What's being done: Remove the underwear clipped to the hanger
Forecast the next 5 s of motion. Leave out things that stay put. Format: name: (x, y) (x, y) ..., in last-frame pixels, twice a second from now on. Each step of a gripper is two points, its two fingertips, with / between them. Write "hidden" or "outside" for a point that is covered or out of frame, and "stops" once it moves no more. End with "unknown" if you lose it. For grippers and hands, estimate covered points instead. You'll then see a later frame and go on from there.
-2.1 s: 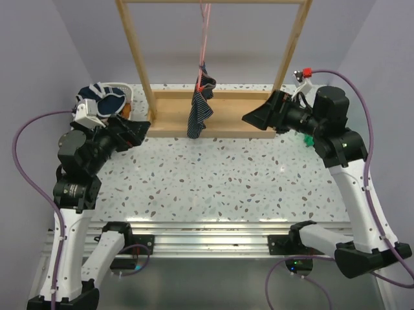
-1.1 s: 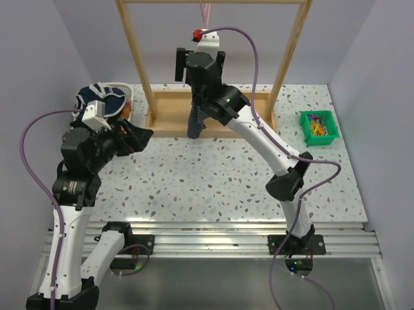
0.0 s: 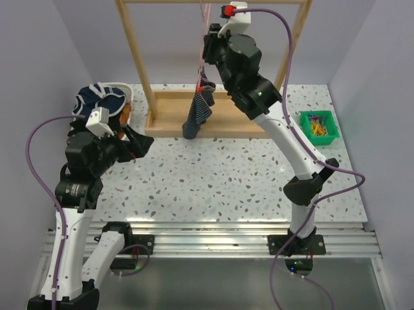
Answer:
navy striped underwear: (199, 105) (194, 107) (201, 108) (202, 109) (208, 115) (234, 157) (259, 207) (233, 196) (223, 191) (218, 201) (219, 202)
pink wire hanger: (204, 44) (201, 44) (204, 45) (202, 45) (211, 48) (221, 85) (234, 141) (230, 146) (221, 142) (217, 155) (217, 157)
red clothespin: (201, 88) (194, 88) hidden (203, 86) (214, 92) (235, 130) (258, 180) (242, 176) (231, 173) (223, 184) (226, 186)
blue clothespin: (201, 70) (195, 74) hidden hidden (213, 81) (227, 117) (243, 167) (232, 171) (220, 167) (218, 178) (219, 180)
robot's left gripper: (132, 142)/(152, 138) (132, 144)/(152, 139) (132, 145)/(152, 140) (135, 145)/(154, 140) (136, 143)/(155, 139) (140, 140)/(159, 137) (159, 150)/(172, 151) (183, 154)/(198, 155) (197, 150)/(212, 154) (187, 142)/(204, 140) (184, 151)/(201, 146)
robot's right gripper: (205, 36)/(213, 36) (193, 56)/(212, 55) (198, 56)/(198, 56) (196, 45)/(197, 45) (208, 55)/(208, 55) (225, 123)/(225, 123) (238, 162)/(239, 162) (233, 165)/(233, 165) (223, 160)/(224, 160) (220, 173)/(220, 173) (216, 165)/(216, 165)

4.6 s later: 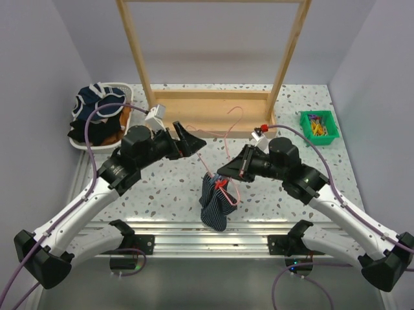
navy striped underwear: (217, 201) (220, 203) (224, 203) (222, 203) (221, 202) (218, 204) (220, 200) (222, 183) (214, 161) (212, 161) (214, 175)
pink wire hanger: (216, 156) (217, 157) (220, 158) (216, 156) (211, 153) (207, 162) (203, 153) (191, 126) (175, 108) (173, 139) (178, 167)
red clothespin: (221, 184) (228, 186) (235, 187) (235, 190) (234, 192) (230, 200) (230, 187) (230, 157) (222, 142) (216, 171) (218, 196)
blue clothespin: (215, 178) (220, 181) (226, 183) (224, 181) (222, 180) (218, 181) (218, 171) (218, 147) (209, 132) (207, 165) (209, 192)
robot's left gripper: (189, 144)/(205, 142) (185, 145)/(202, 142) (196, 137)/(207, 123) (209, 142)/(214, 125) (209, 125)/(209, 125) (201, 137)/(201, 136) (193, 137)/(193, 136) (181, 98)/(181, 98) (159, 73)/(159, 73) (166, 125)/(166, 125) (167, 149)/(167, 148)
robot's right gripper: (218, 171)/(218, 171) (216, 165)/(216, 165) (228, 177)/(228, 177) (227, 176)/(227, 176) (222, 176)/(232, 171) (220, 166)/(238, 159) (230, 176)/(242, 171) (237, 172)/(250, 168) (242, 171)/(253, 167) (241, 176)/(252, 172) (230, 183)/(243, 179)

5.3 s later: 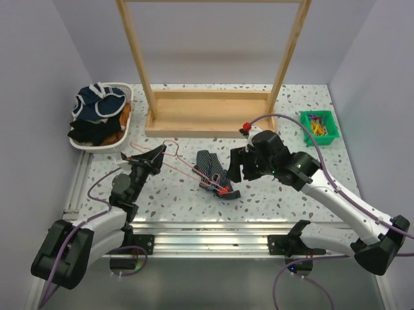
navy striped underwear: (214, 174) (216, 177) (223, 183) (230, 187) (229, 194) (233, 192) (236, 190) (237, 185) (235, 176) (235, 164) (243, 170)
pink wire hanger: (179, 166) (181, 165) (187, 161) (192, 151) (195, 156) (207, 151) (216, 142) (219, 133) (223, 121) (219, 120) (216, 140)
red clothespin: (223, 191) (223, 192) (227, 192) (235, 183) (234, 193) (241, 187) (242, 179) (240, 169) (240, 157) (234, 156) (234, 170)
blue clothespin: (212, 186) (210, 186) (210, 182) (214, 169) hidden (222, 172) hidden hidden hidden hidden hidden
robot's left gripper: (164, 145)/(164, 145) (163, 149)/(163, 149) (174, 138)/(174, 138) (177, 124)/(177, 123) (182, 129)/(182, 129) (190, 135)/(181, 120) (182, 120)/(187, 107) (177, 147)/(192, 139) (178, 155)/(195, 149) (175, 148)/(192, 142) (171, 156)/(188, 151)
robot's right gripper: (227, 175)/(242, 171) (224, 167)/(240, 163) (223, 167)/(243, 160) (217, 169)/(234, 155) (207, 173)/(209, 170) (216, 166)/(216, 166) (223, 148)/(223, 148) (222, 154)/(222, 154) (227, 133)/(228, 133) (247, 117)/(247, 117) (221, 154)/(221, 154)

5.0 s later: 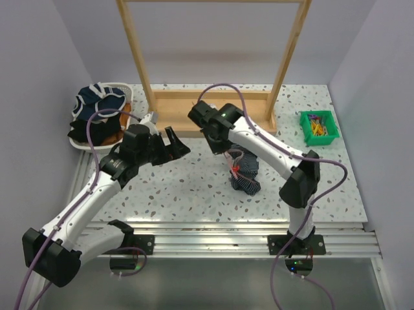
navy striped underwear: (243, 169) (238, 175) (236, 176) stops
pink wire hanger: (217, 139) (207, 153) (201, 159) (195, 164) (193, 164) (193, 164) (193, 164) (193, 163) (194, 164) (196, 164) (198, 164)
red clothespin: (235, 169) (225, 177) (215, 181) (204, 187) (204, 187) stops
robot's left gripper: (171, 155)/(189, 149) (170, 172)/(186, 165) (172, 170)/(188, 162) (167, 167)/(183, 159) (173, 153)/(186, 151) (173, 153)/(188, 154) (184, 152)/(186, 153) (188, 151)/(188, 151) stops
robot's right gripper: (223, 151)/(223, 151) (207, 171)/(207, 171) (201, 170)/(205, 169) (199, 166)/(215, 163) (208, 146)/(225, 144) (201, 146)/(219, 143) (201, 149)/(219, 147) (200, 151)/(218, 149) (206, 153)/(214, 152) (218, 152)/(218, 152) (235, 144)/(236, 144)

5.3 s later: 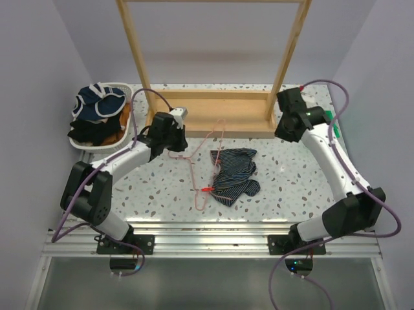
robot's left gripper: (187, 145)/(187, 145) (187, 146)/(187, 146) (189, 146)/(189, 146) (188, 139)/(196, 142) (195, 146)/(202, 149) (202, 152)/(202, 153) (201, 156)/(201, 156) stops
robot's right gripper: (282, 138)/(283, 138) (319, 128)/(319, 128) (315, 116)/(323, 126) (310, 114)/(323, 129) (274, 130)/(291, 140) (261, 139)/(279, 147) (222, 180)/(242, 178) (202, 196)/(224, 189) (207, 196)/(224, 191) (218, 193)/(218, 193) (237, 167)/(238, 167)

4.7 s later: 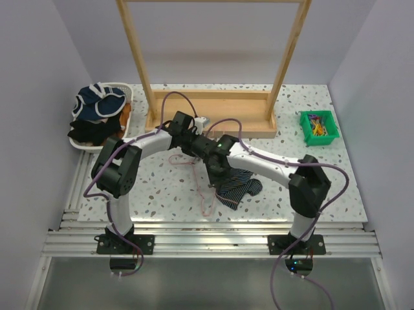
pink wire hanger: (199, 169) (196, 169) (191, 159) (184, 158) (176, 165) (175, 171) (177, 171) (180, 171) (181, 172) (184, 173) (220, 112)
robot's left gripper: (202, 156)/(202, 156) (199, 156)/(199, 156) (193, 145)/(193, 145) (187, 145)/(187, 145) (175, 152)/(175, 152) (173, 164)/(173, 164) (175, 161)/(175, 161) (177, 162)/(177, 162) (166, 157)/(189, 158) (163, 116)/(186, 111) (129, 92)/(151, 84)
robot's right gripper: (219, 188)/(219, 188) (285, 151)/(286, 151) (316, 124)/(316, 124) (310, 110)/(324, 125) (232, 137)/(253, 137) (203, 215)/(219, 192) (198, 210)/(214, 190) (201, 206)/(208, 198) (205, 199)/(205, 199) (208, 202)/(208, 202) (245, 157)/(245, 157)

